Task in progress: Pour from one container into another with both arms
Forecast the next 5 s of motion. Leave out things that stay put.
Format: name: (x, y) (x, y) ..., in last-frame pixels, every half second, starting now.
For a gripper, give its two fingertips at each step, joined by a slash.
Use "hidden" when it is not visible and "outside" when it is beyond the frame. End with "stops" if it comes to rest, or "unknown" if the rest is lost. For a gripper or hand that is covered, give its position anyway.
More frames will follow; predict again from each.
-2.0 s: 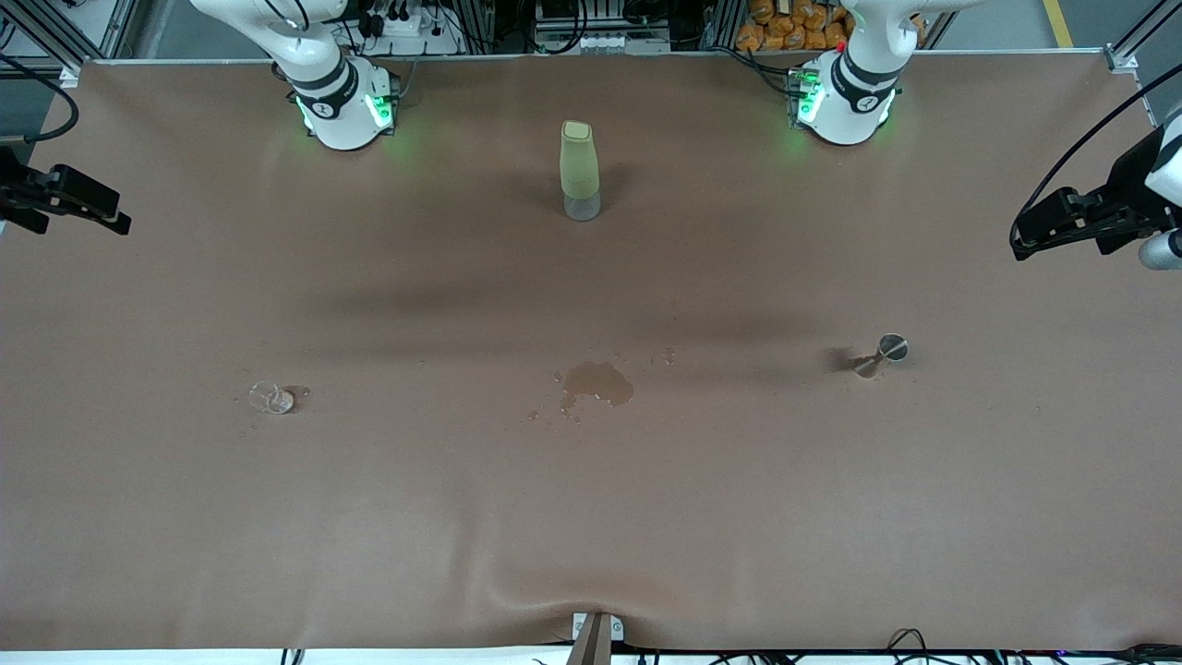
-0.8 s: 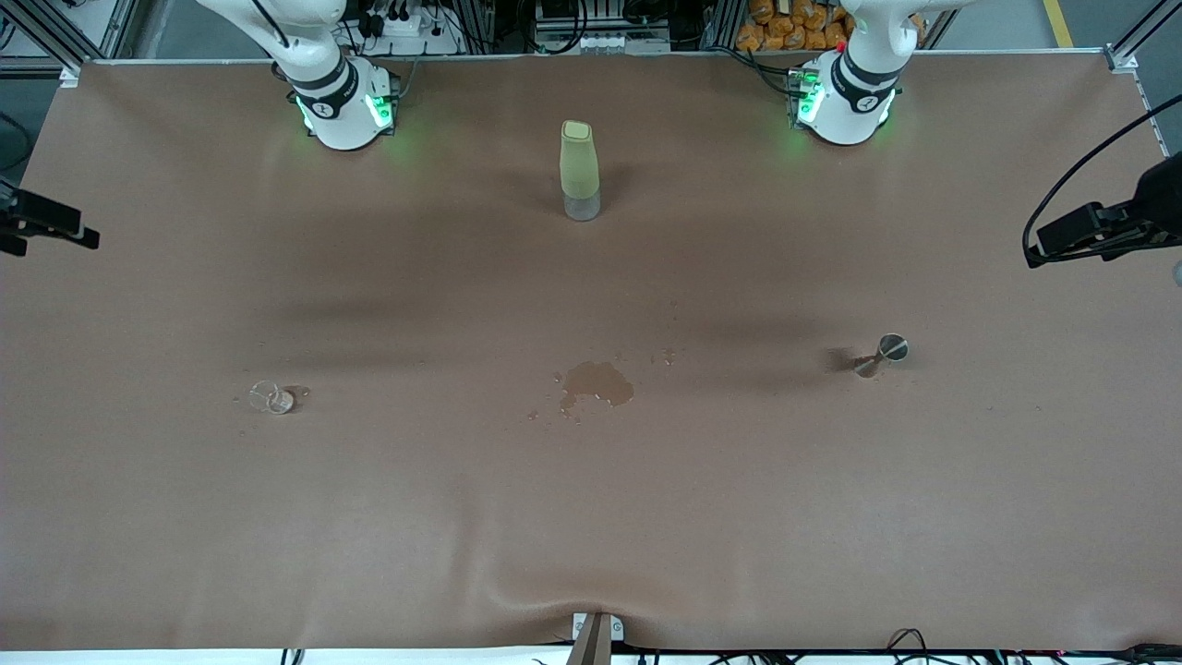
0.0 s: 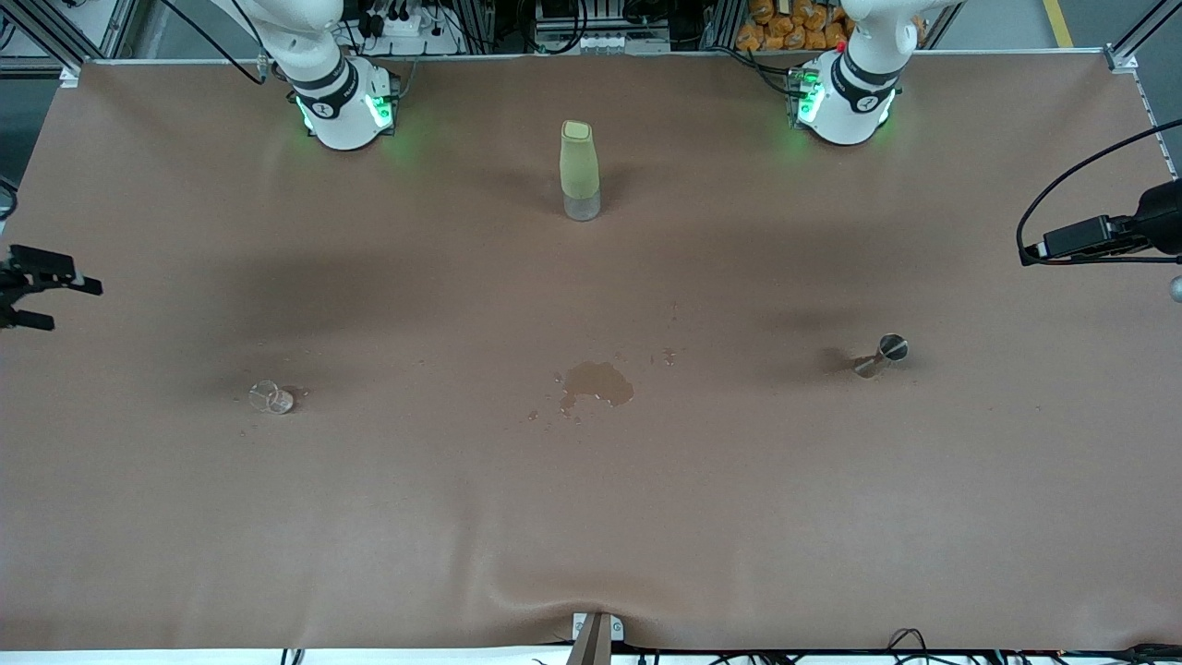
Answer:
robot's left gripper: (1023, 260)/(1069, 257) (1033, 251)/(1067, 258) (1021, 253)/(1051, 264) (1018, 261)/(1039, 276) (1007, 272)/(1022, 293) (995, 288)/(1006, 319) (981, 297)/(990, 337) (964, 304)/(973, 349) (929, 323)/(935, 370) (917, 337)/(925, 380) (890, 354)/(900, 392)
robot's right gripper: (56, 324)/(101, 290) (102, 353)/(139, 310) (156, 372)/(181, 325) (202, 373)/(219, 325) (221, 386)/(237, 338) (223, 404)/(240, 357) (230, 417)/(248, 370) (252, 421)/(269, 375) (267, 423)/(284, 378) (286, 424)/(302, 378) (291, 422)/(307, 377)

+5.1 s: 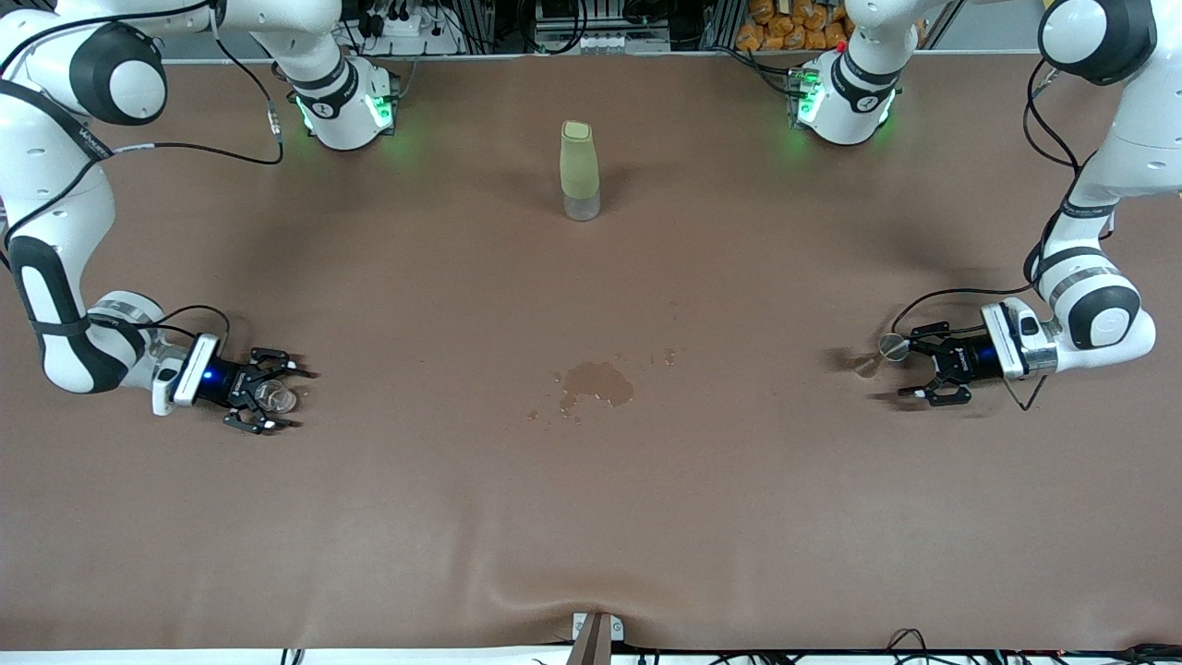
small clear glass: (273, 397) (273, 395) (273, 392) (271, 390) (252, 395) (254, 392) (272, 382) (290, 372) (329, 369) (376, 368) (422, 363)
metal jigger: (881, 357) (881, 357) (881, 357) (881, 357) (880, 359) (841, 359) (773, 358) (705, 357) (644, 360) (586, 366) (550, 372)
robot's left gripper: (889, 354)/(900, 392) (878, 355)/(887, 390) (872, 353)/(880, 386) (868, 354)/(874, 381) (868, 362)/(870, 372) (860, 366)/(862, 376) (813, 360)/(813, 372) (705, 354)/(703, 366) (616, 364)/(616, 377) (570, 362)/(571, 375) (537, 369)/(539, 382)
robot's right gripper: (290, 422)/(307, 377) (299, 413)/(308, 389) (302, 402)/(305, 395) (303, 396)/(306, 389) (291, 405)/(293, 397) (291, 409)/(293, 401) (321, 404)/(322, 395) (340, 384)/(341, 374) (390, 372)/(391, 361) (426, 380)/(427, 369) (473, 377)/(474, 366)

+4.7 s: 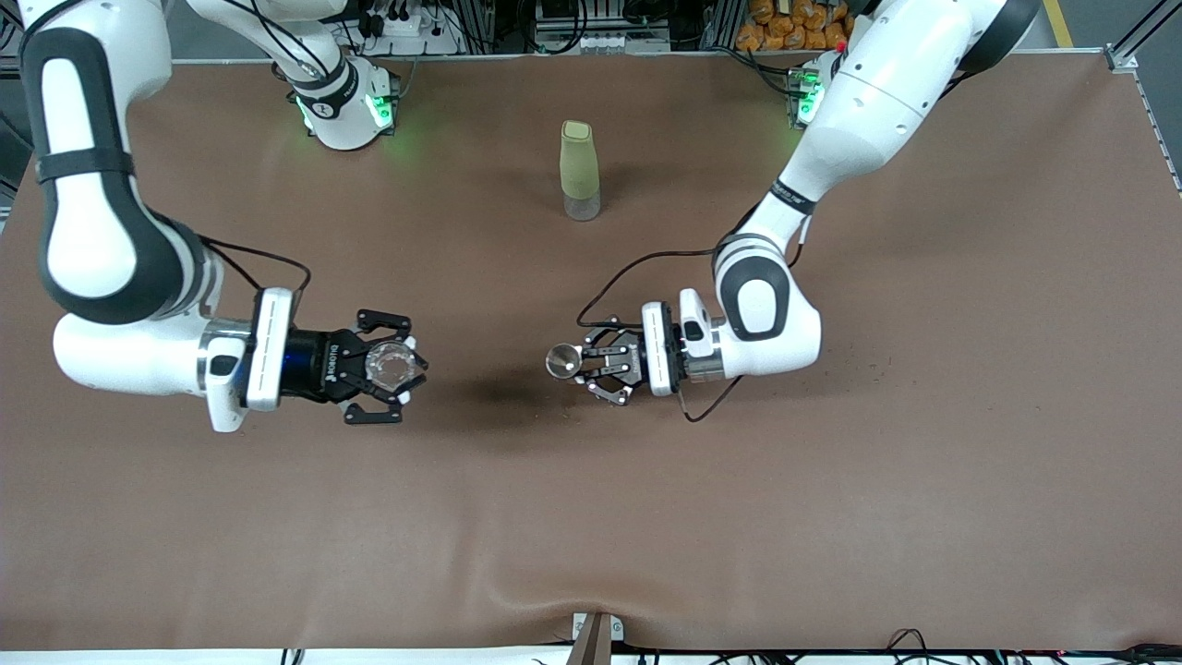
small clear glass: (393, 368) (438, 361) (467, 336) (481, 321) (493, 308) (507, 297) (521, 295) (527, 301) (535, 305) (543, 309) (546, 308)
metal jigger: (565, 368) (542, 374) (544, 378) (545, 378) (546, 377) (545, 378) (541, 379) (541, 375) (546, 365) (551, 355) (553, 353)
robot's left gripper: (557, 362)/(558, 375) (530, 369)/(532, 382) (534, 374)/(536, 387) (531, 367)/(533, 380) (531, 366)/(533, 379) (536, 379)/(539, 391) (530, 378)/(533, 390) (528, 378)/(531, 390) (534, 367)/(537, 379) (544, 351)/(547, 362) (546, 351)/(549, 362)
robot's right gripper: (443, 378)/(444, 366) (485, 375)/(487, 363) (509, 346)/(510, 335) (525, 313)/(526, 303) (531, 303)/(532, 293) (542, 295)/(543, 285) (550, 295)/(552, 285) (558, 299)/(560, 290) (573, 296)/(576, 287) (572, 307)/(575, 299) (574, 307)/(578, 300)

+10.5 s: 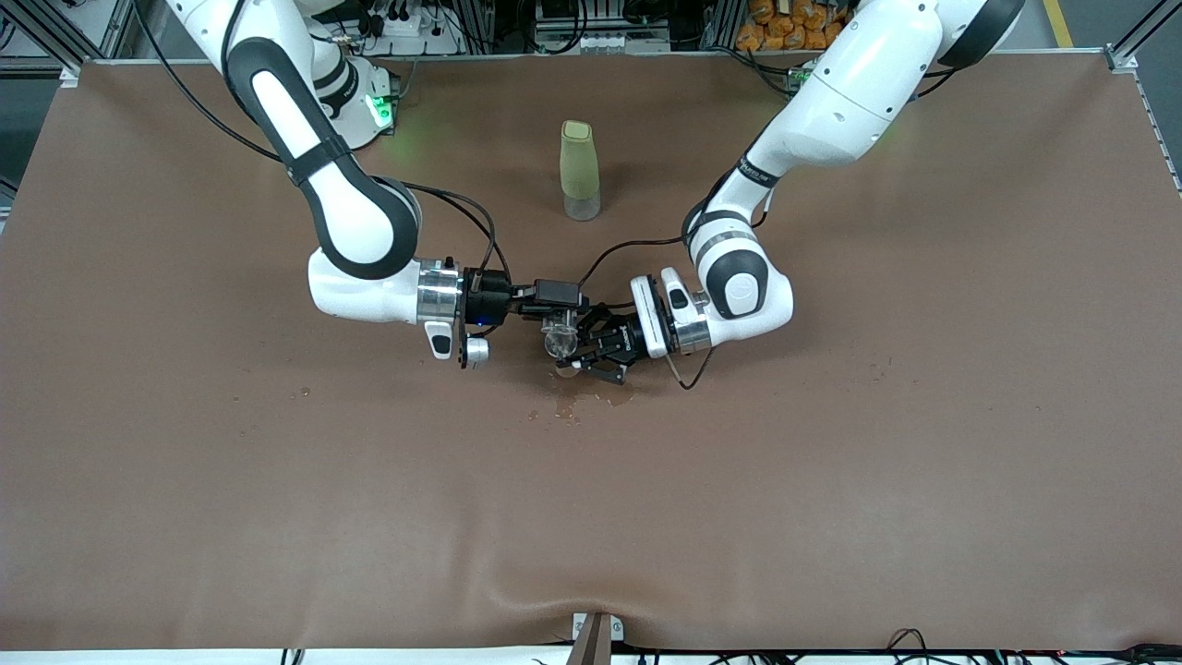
small clear glass: (558, 321) (559, 319) (562, 317) (540, 334) (447, 379) (340, 412) (275, 421) (250, 426) stops
metal jigger: (563, 355) (578, 364) (599, 375) (650, 392) (723, 389) (806, 378) (876, 350) (894, 347) stops
robot's left gripper: (553, 352)/(556, 364) (567, 363)/(570, 375) (588, 378)/(592, 390) (641, 398)/(645, 410) (712, 394)/(716, 406) (792, 378)/(794, 390) (865, 349)/(866, 360) (881, 345)/(882, 356) (886, 344)/(889, 359) (906, 322)/(909, 368) (1000, 311)/(1002, 359)
robot's right gripper: (598, 307)/(601, 305) (599, 307)/(601, 306) (598, 303)/(601, 300) (579, 326)/(583, 321) (481, 385)/(485, 378) (364, 427)/(368, 419) (309, 429)/(312, 421) (283, 436)/(286, 428) stops

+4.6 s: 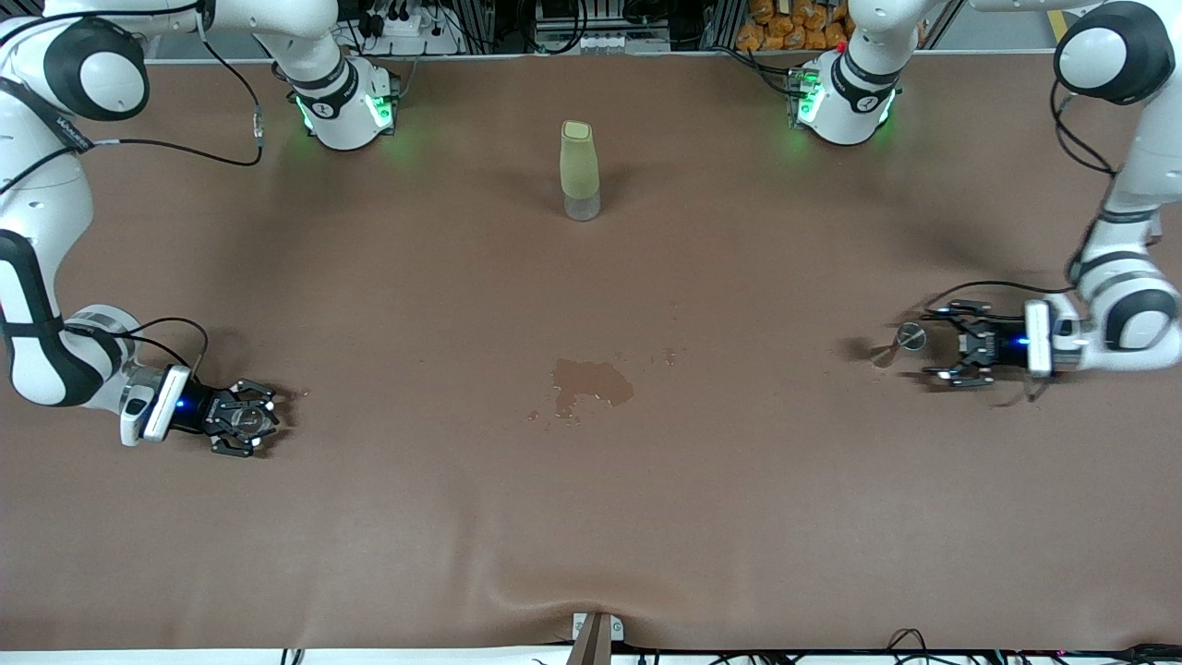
robot's left gripper: (924, 320)/(926, 368) (1017, 310)/(1020, 359) (1092, 306)/(1107, 360) (1137, 285)/(1180, 340) (1124, 266)/outside (1100, 233)/(1180, 264) (1063, 235)/(1139, 244) (1081, 244)/(1161, 249) (1071, 250)/(1151, 253) (1031, 257)/(1110, 253) (1033, 253)/(1112, 249)
robot's right gripper: (282, 433)/(285, 425) (276, 435)/(281, 425) (255, 453)/(273, 409) (239, 454)/(255, 404) (215, 454)/(230, 400) (211, 460)/(227, 401) (181, 422)/(207, 361) (144, 376)/(190, 323) (114, 312)/(175, 277) (81, 238)/(152, 233) (42, 220)/(116, 220)

